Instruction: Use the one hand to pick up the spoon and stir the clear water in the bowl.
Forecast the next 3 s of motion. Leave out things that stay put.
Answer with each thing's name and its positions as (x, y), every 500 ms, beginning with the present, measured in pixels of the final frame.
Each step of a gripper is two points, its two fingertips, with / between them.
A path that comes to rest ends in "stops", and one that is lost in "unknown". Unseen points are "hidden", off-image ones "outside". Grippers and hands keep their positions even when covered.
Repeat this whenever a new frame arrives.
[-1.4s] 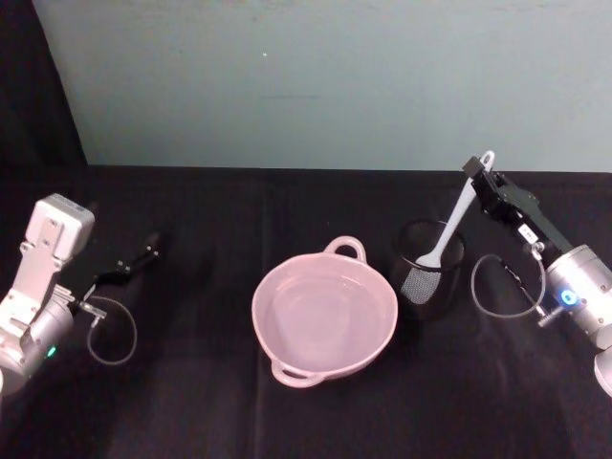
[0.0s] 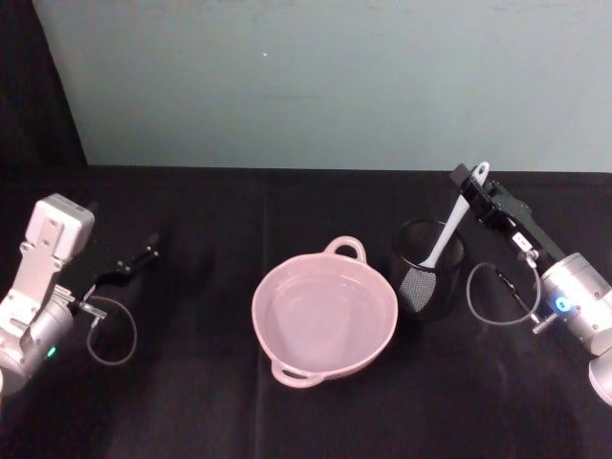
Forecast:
robot's right gripper: (457, 174)/(470, 175) (450, 173)/(478, 176) (437, 197)/(479, 190) (446, 220)/(498, 200) (485, 239)/(547, 216) (510, 240)/(572, 224) (508, 239)/(569, 223)

